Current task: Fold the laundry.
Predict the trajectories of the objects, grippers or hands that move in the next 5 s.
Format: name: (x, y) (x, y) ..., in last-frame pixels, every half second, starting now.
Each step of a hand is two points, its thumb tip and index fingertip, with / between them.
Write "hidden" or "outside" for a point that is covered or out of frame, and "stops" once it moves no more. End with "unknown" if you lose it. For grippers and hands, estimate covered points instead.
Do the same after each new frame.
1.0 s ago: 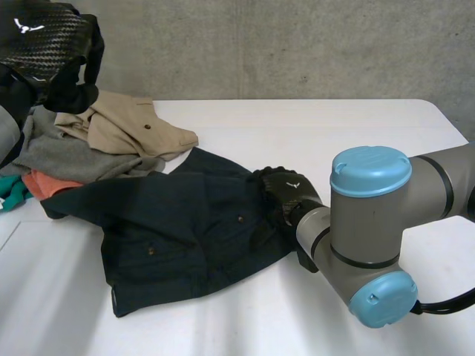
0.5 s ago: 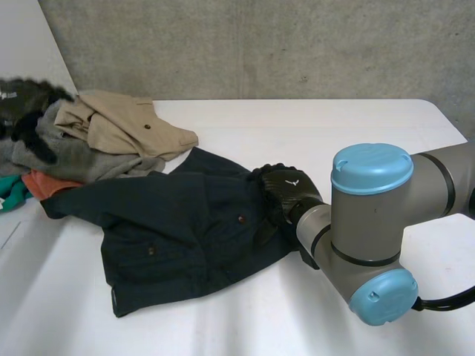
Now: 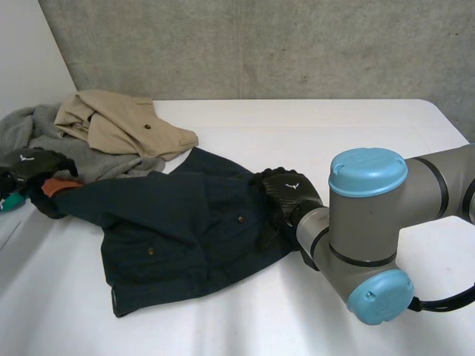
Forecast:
dark navy shorts: (186, 228) (184, 221) (182, 204) (185, 206) (183, 207) (180, 207) (176, 208) (175, 211) (175, 215) (177, 216) (226, 172)
left robot hand: (58, 216)/(76, 175) (73, 158)/(84, 147) (117, 86)/(129, 73) (116, 93)/(129, 81) (111, 98)/(123, 86) (104, 100)/(114, 89) (96, 102)/(104, 91) (92, 107)/(99, 96) (88, 113)/(95, 102) (88, 117)/(96, 106) (114, 177)/(122, 162)
right robot hand: (261, 245)/(252, 181) (257, 253)/(242, 187) (222, 315)/(194, 238) (166, 310)/(144, 248) (156, 302)/(140, 245) (176, 290)/(165, 233) (196, 278)/(191, 220) (221, 248)/(210, 193) (246, 214)/(227, 162) (282, 222)/(275, 202) (295, 90)/(288, 76)

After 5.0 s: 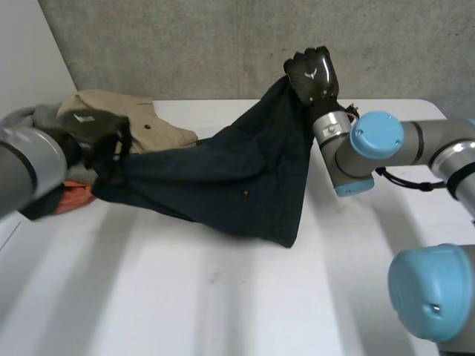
dark navy shorts: (226, 172) (233, 184) (233, 182) (234, 108) (243, 107) (261, 196) (260, 209) (260, 209) (260, 209) (260, 207) (270, 212)
left robot hand: (114, 177)/(122, 162) (145, 185)/(154, 172) (148, 168)/(157, 153) outside outside (167, 90)/(174, 65) (156, 122)/(162, 58) (168, 237)/(184, 184) (178, 326)/(201, 285) (176, 311)/(199, 283) (177, 243)/(195, 222)
right robot hand: (295, 90)/(288, 76) (322, 123)/(312, 61) (280, 258)/(270, 217) outside outside (333, 103)/(329, 77) (333, 131)/(316, 71) (348, 192)/(331, 153) (361, 239)/(344, 219) (364, 234)/(347, 215) (363, 222)/(349, 205)

